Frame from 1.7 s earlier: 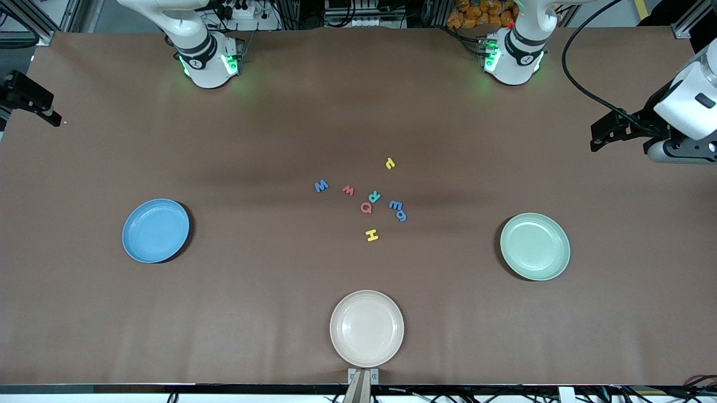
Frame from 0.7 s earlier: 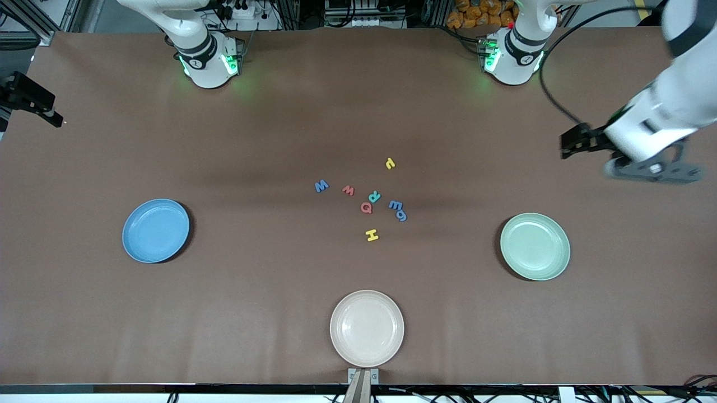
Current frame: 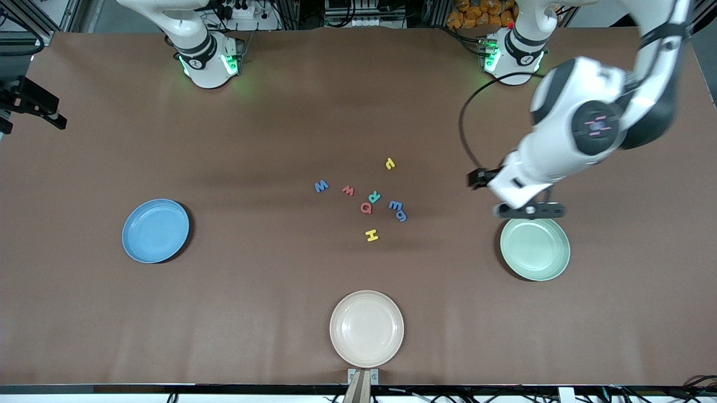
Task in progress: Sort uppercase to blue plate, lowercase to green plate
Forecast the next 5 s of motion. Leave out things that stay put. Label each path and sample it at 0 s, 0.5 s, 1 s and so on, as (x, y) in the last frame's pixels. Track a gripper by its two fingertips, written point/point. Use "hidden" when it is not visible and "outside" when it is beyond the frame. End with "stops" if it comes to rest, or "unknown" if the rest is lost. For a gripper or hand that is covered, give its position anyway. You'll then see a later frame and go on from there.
robot's left gripper: (474, 187)/(511, 187) (407, 202)/(439, 196) (389, 213)/(418, 206) (385, 216)/(412, 209) (389, 220)/(412, 213) (391, 220)/(411, 215) (394, 220)/(406, 216) (400, 227)/(408, 224) (430, 242)/(439, 240) (496, 253)/(506, 254) (523, 250)/(532, 251)
robot's right gripper: (16, 131)/(66, 127) (38, 139)/(84, 134) (69, 153)/(113, 146) (116, 179)/(153, 170) (158, 196)/(193, 188) (208, 205)/(242, 200) (229, 206)/(263, 204) (253, 212)/(285, 207) (276, 208)/(308, 205) (308, 198)/(339, 199) (319, 195)/(349, 202)

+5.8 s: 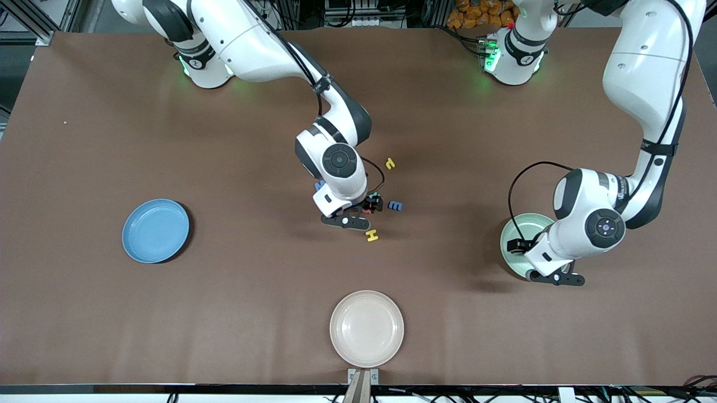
red letter Q: (366, 207) (366, 207) (366, 207) hidden hidden hidden hidden hidden hidden hidden (167, 236)
robot's left gripper: (514, 251)/(545, 254) (520, 250)/(556, 254) (520, 242)/(557, 246) (508, 236)/(545, 241) (491, 230)/(527, 234) (483, 228)/(519, 230) (464, 218)/(499, 220) (434, 206)/(468, 209) (399, 198)/(431, 202) (387, 197)/(416, 204) (382, 198)/(410, 205)
robot's right gripper: (342, 206)/(371, 210) (346, 202)/(374, 205) (348, 203)/(375, 207) (348, 203)/(375, 207) (356, 206)/(370, 208) (358, 208)/(368, 210) (323, 222)/(334, 224) (265, 236)/(278, 236) (187, 244)/(199, 242) (148, 236)/(159, 232) (139, 231)/(162, 222)

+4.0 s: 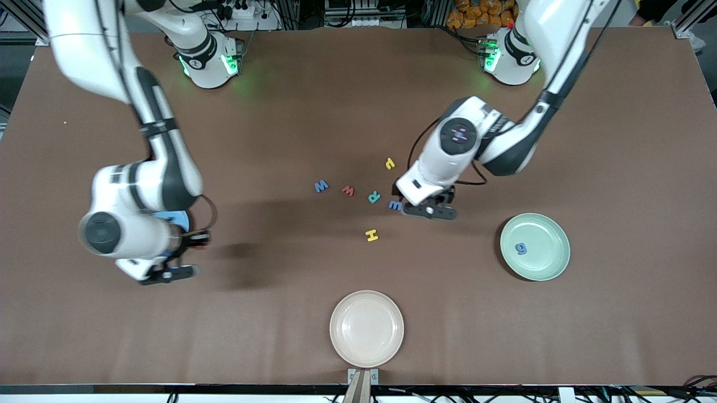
blue lowercase letter m: (395, 205) hidden hidden hidden hidden hidden hidden hidden hidden hidden (538, 255)
robot's left gripper: (401, 198)/(432, 203) (387, 197)/(416, 204) (382, 198)/(410, 205) (382, 199)/(407, 206) (385, 203)/(404, 208) (392, 208)/(404, 211) (407, 224)/(420, 226) (471, 244)/(485, 246) (538, 253)/(553, 257) (536, 251)/(555, 256) (541, 247)/(578, 256)
robot's right gripper: (190, 244)/(202, 242) (148, 237)/(159, 233) (139, 231)/(162, 223) (140, 232)/(167, 221) (156, 233)/(184, 223) (181, 230)/(211, 222) (200, 225)/(231, 220) (252, 210)/(283, 210) (304, 200)/(334, 196) (336, 197)/(364, 186) (352, 202)/(378, 190)

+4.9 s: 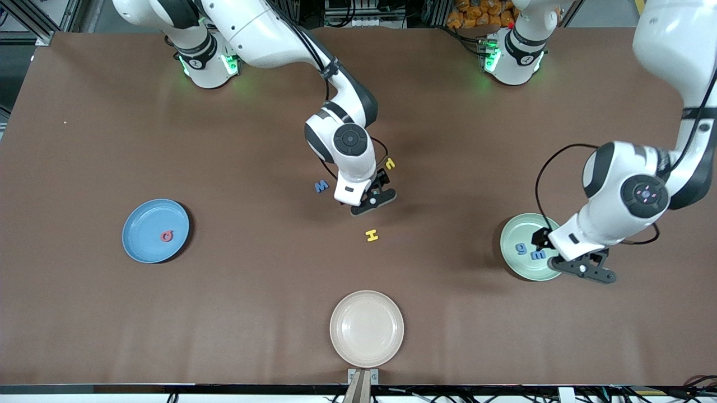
robot's left gripper: (539, 249)/(575, 259) (554, 228)/(594, 236) (550, 226)/(589, 235) (549, 226)/(589, 235) (546, 226)/(586, 235) (544, 226)/(584, 235) (542, 225)/(581, 235) (538, 224)/(577, 234) (536, 224)/(576, 234) (536, 224)/(576, 235) (526, 220)/(566, 232)
robot's right gripper: (351, 201)/(377, 189) (353, 205)/(379, 193) (357, 201)/(382, 189) (359, 200)/(383, 187) (359, 203)/(382, 189) (360, 207)/(383, 192) (360, 207)/(383, 192) (361, 205)/(384, 190) (365, 202)/(382, 192) (370, 200)/(380, 195) (347, 207)/(358, 203)

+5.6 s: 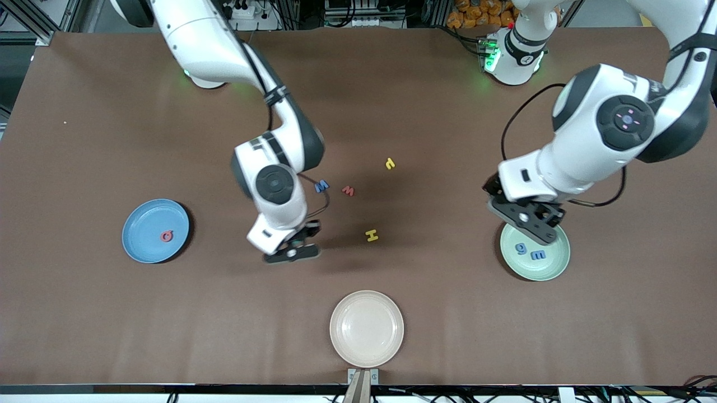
robot's left gripper: (488, 201)/(523, 225) (470, 185)/(491, 219) (447, 171)/(461, 208) (396, 141)/(404, 176) (377, 132)/(389, 164) (372, 131)/(396, 154) (374, 133)/(405, 142) (371, 141)/(401, 140) (378, 149)/(406, 141) (381, 162)/(406, 151) (380, 167)/(403, 157)
robot's right gripper: (286, 241)/(300, 239) (206, 254)/(219, 252) (153, 237)/(166, 234) (141, 220)/(155, 217) (130, 223)/(160, 216) (148, 233)/(177, 224) (174, 237)/(204, 226) (198, 240)/(228, 230) (248, 240)/(279, 235) (296, 247)/(326, 243) (306, 246)/(336, 243)

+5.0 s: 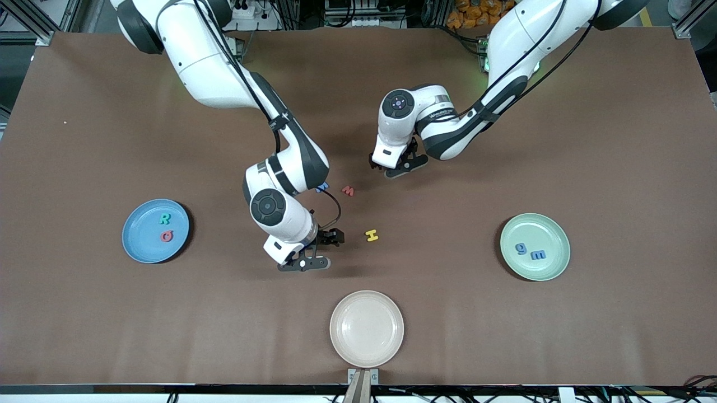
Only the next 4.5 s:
robot's left gripper: (380, 167)/(403, 157) (382, 165)/(400, 158) (383, 165)/(399, 159) (388, 169)/(395, 166) (404, 190)/(412, 188) (447, 216)/(455, 215) (487, 229)/(496, 229) (527, 235)/(536, 236) (540, 236)/(549, 238) (543, 239)/(552, 240)
robot's right gripper: (307, 246)/(336, 243) (304, 248)/(333, 245) (281, 256)/(311, 254) (282, 255)/(312, 253) (301, 248)/(330, 244) (339, 237)/(368, 230) (353, 238)/(381, 229) (355, 240)/(383, 231) stops

